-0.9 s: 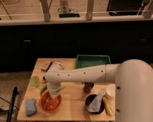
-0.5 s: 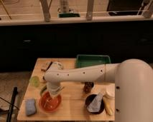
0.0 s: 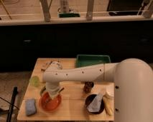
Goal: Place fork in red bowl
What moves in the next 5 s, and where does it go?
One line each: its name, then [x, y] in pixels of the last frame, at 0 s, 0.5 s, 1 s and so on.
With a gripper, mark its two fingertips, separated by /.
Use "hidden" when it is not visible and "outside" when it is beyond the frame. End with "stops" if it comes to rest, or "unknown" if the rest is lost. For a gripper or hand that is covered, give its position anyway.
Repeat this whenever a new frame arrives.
robot gripper: [53, 99]/[51, 97] [58, 106]/[48, 90] [58, 106]/[48, 90] [58, 106]/[48, 90] [59, 106]/[49, 90] [60, 106]/[49, 90] stops

